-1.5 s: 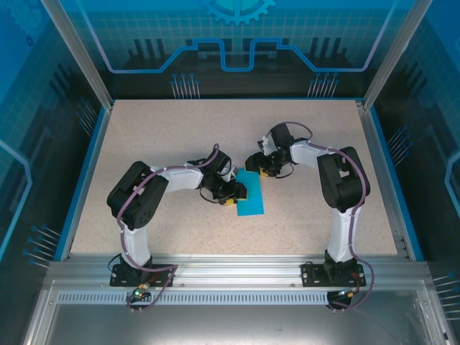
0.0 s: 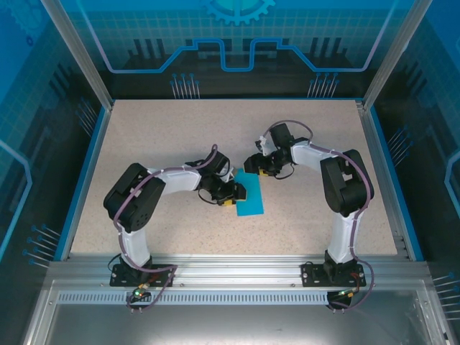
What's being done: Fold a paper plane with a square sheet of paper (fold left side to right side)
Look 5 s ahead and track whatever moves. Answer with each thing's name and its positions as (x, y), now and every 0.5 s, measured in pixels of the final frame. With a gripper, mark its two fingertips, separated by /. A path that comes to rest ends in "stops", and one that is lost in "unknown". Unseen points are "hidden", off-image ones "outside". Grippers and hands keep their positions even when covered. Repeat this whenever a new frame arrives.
robot's left gripper: (235, 203)/(245, 200) (228, 194)/(241, 192) (220, 190)/(233, 190) (220, 189)/(231, 190) (228, 194)/(239, 197) (240, 200)/(255, 207) (252, 204)/(269, 215) (250, 202)/(265, 213) (253, 205)/(259, 210) (257, 206)/(257, 206) (251, 205)/(251, 206)
robot's right gripper: (245, 172)/(256, 173) (244, 173)/(255, 175) (245, 177)/(256, 179) (248, 178)/(256, 180) (249, 178)/(254, 179) (251, 179)/(255, 181) (250, 178)/(254, 180) (249, 177)/(253, 180) (249, 177)/(253, 180) (249, 176)/(256, 180) (275, 157)/(284, 163)

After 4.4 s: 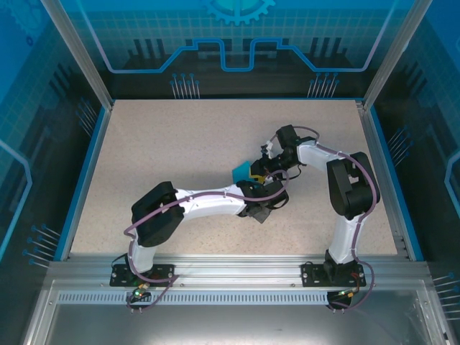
robot's left gripper: (256, 206)/(257, 207) (253, 206)/(253, 207) (246, 200)/(247, 201) (241, 196)/(241, 197) (240, 195)/(240, 196) stops
robot's right gripper: (249, 177)/(254, 180) (270, 155)/(279, 162) (274, 189)/(278, 192) (258, 203)/(261, 204) stops

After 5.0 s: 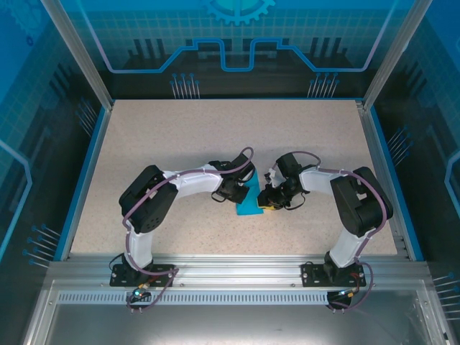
robot's left gripper: (236, 197)/(237, 197) (237, 196)/(238, 196) (237, 196)/(237, 197) (237, 197)/(237, 197) (237, 197)/(237, 197) (237, 197)/(238, 197) (237, 197)/(238, 197) (234, 195)/(240, 197) (241, 191)/(249, 194) (247, 205)/(255, 207) (242, 211)/(250, 213)
robot's right gripper: (258, 206)/(262, 207) (258, 206)/(262, 207) (258, 206)/(262, 207) (258, 198)/(262, 199) (250, 185)/(253, 186) (249, 189)/(251, 190) (252, 192)/(254, 193) stops

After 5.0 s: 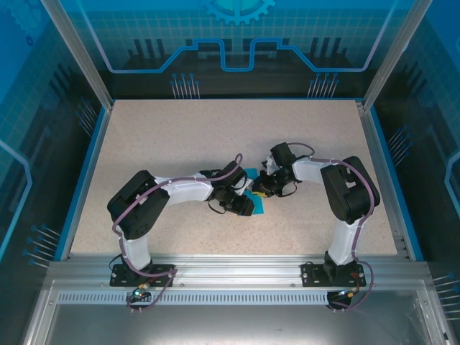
robot's left gripper: (242, 211)/(250, 213) (240, 213)/(247, 215) (230, 217)/(237, 219) (242, 208)/(248, 208) (240, 211)/(245, 212) (239, 211)/(243, 212) (239, 211)/(242, 212) (239, 211)/(242, 212) (239, 211)/(243, 212) (250, 197)/(254, 198) (246, 205)/(250, 206)
robot's right gripper: (252, 193)/(255, 194) (252, 193)/(254, 194) (252, 193)/(254, 194) (252, 193)/(254, 194) (253, 192)/(254, 193) (246, 201)/(246, 201) (245, 203)/(245, 203) (249, 199)/(249, 199) (253, 193)/(254, 193) stops

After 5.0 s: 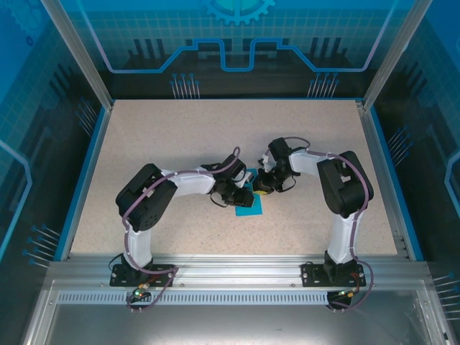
blue folded paper: (247, 192) (247, 192) (247, 191) (247, 191) (247, 190) (247, 190) (247, 188) (253, 157) (253, 118) (242, 125) (238, 140)
robot's left gripper: (246, 205)/(250, 206) (233, 219)/(238, 219) (223, 193)/(235, 192) (234, 191)/(241, 190) (235, 188)/(237, 188) (234, 188)/(235, 188) (229, 188)/(237, 187) (211, 161)/(229, 157) (229, 139)/(238, 138) (240, 138)/(242, 138) (234, 147)/(236, 147)
robot's right gripper: (254, 192)/(255, 192) (253, 192)/(255, 192) (254, 173)/(265, 176) (266, 189)/(283, 196) (260, 186)/(273, 192) (249, 188)/(260, 195) (245, 187)/(249, 189) (260, 154)/(260, 154) (260, 117)/(260, 117) (249, 124)/(249, 124) (258, 130)/(269, 132)

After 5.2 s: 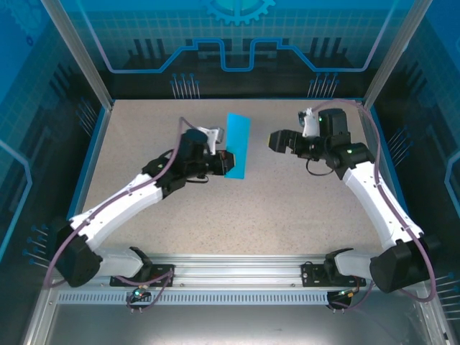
blue folded paper: (236, 145) (231, 172) (233, 186) stops
robot's left gripper: (233, 159)/(234, 159) (223, 187)/(224, 187) (232, 192)/(246, 195) (220, 176)/(237, 173) (208, 186)/(222, 180) (211, 187)/(224, 181) (217, 191)/(227, 185) (218, 191)/(227, 187) (220, 191)/(226, 187) (220, 189)/(226, 185) (220, 185)/(227, 181)
robot's right gripper: (270, 141)/(289, 146) (290, 172)/(313, 181) (292, 177)/(315, 185) (262, 181)/(277, 185) (232, 166)/(245, 168) (233, 169)/(245, 171) stops

